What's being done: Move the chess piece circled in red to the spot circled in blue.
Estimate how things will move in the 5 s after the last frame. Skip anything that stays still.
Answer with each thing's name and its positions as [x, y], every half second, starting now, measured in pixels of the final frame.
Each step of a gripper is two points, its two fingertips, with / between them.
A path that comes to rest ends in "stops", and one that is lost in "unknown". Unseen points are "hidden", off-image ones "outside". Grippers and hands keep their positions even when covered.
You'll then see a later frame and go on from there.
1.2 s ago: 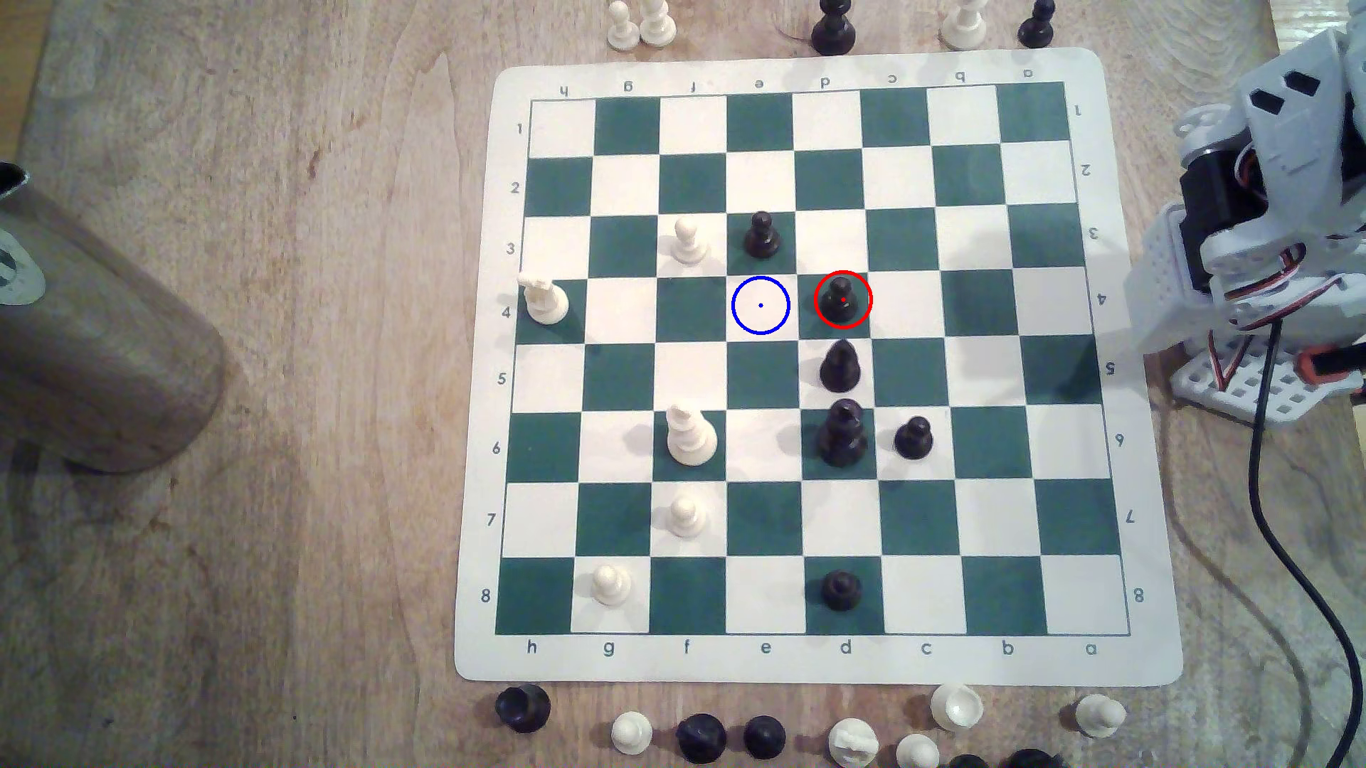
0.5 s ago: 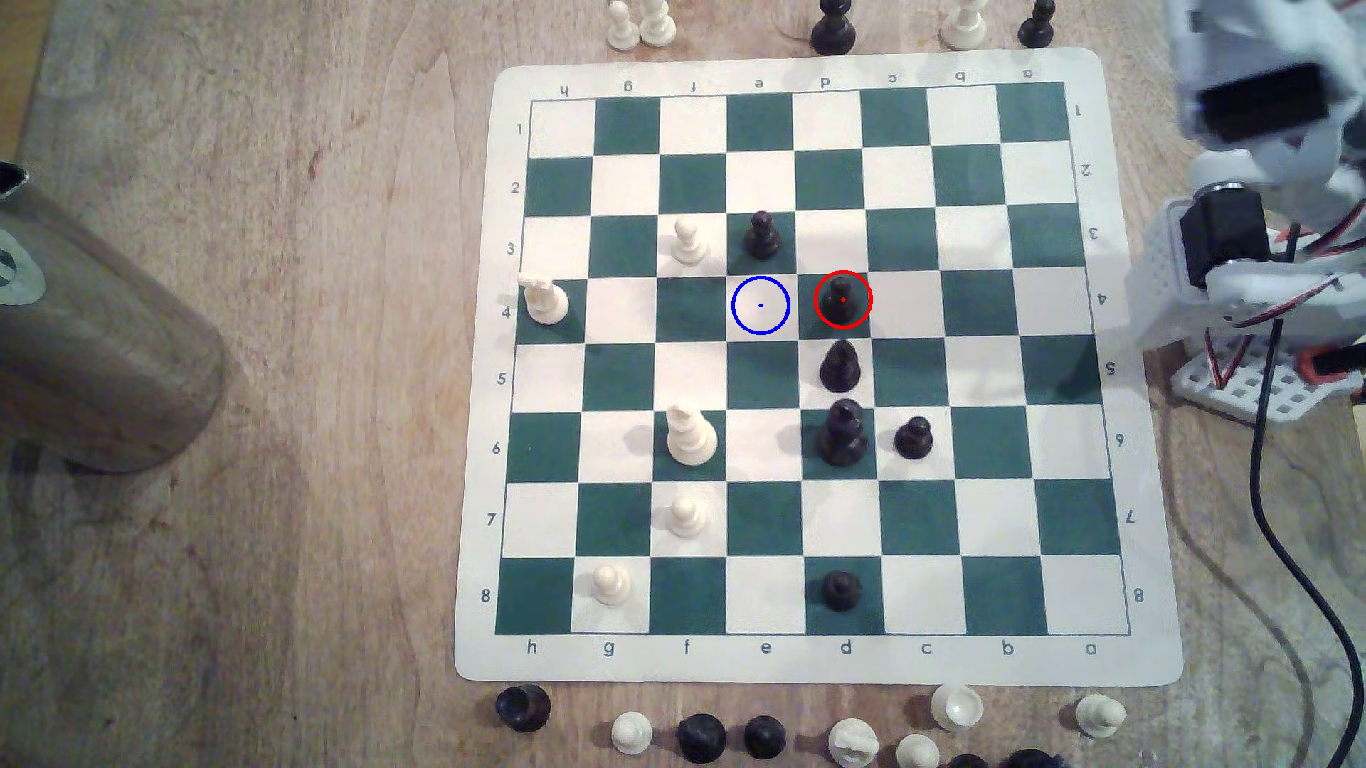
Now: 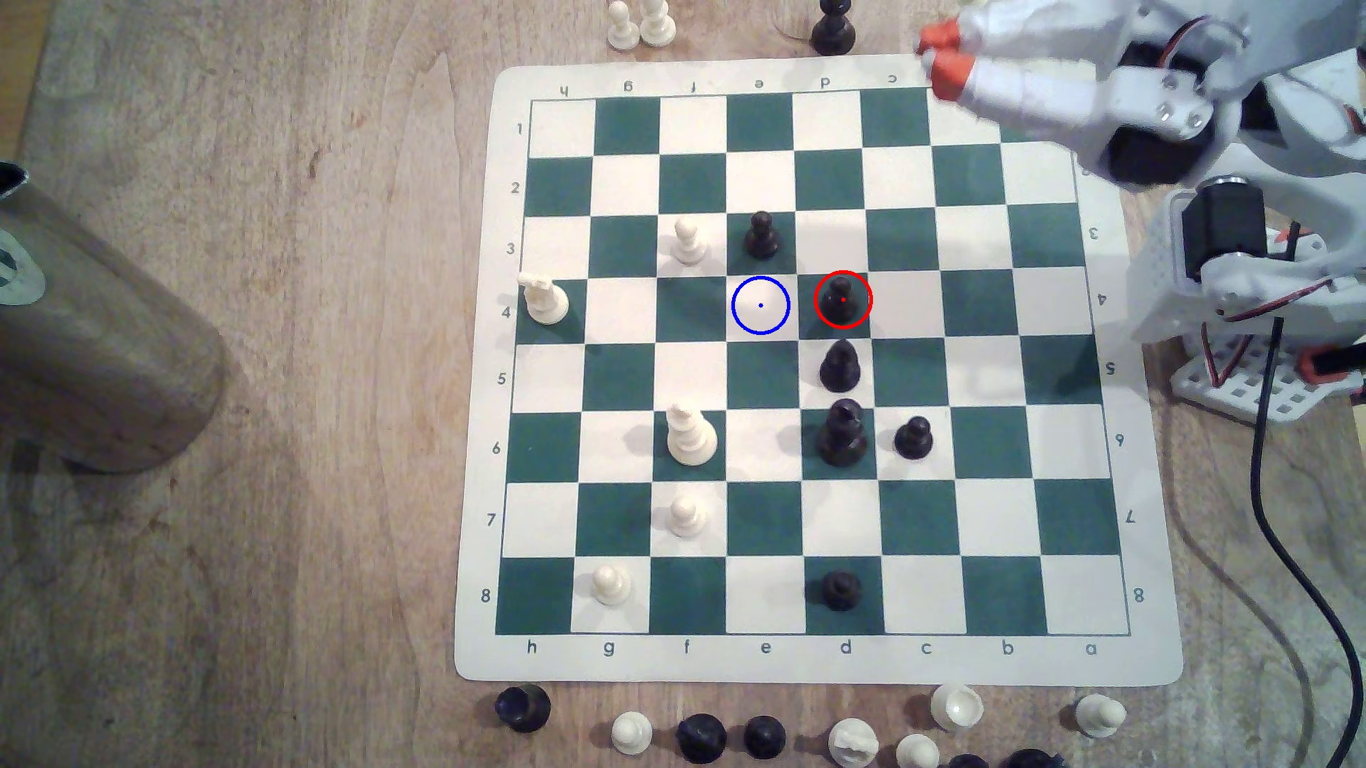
black pawn: [841, 301] [841, 301] [841, 301] [841, 301] [841, 301] [841, 301] [840, 300] [838, 296] [848, 291] [857, 286] [819, 263]
gripper: [898, 75]/[898, 75] [891, 210]/[894, 241] [836, 249]/[837, 294] [851, 251]/[851, 288] [888, 284]/[891, 320] [847, 275]/[848, 311] [827, 279]/[827, 312] [816, 277]/[816, 304] [820, 282]/[820, 306] [829, 282]/[829, 295] [806, 230]/[805, 243]

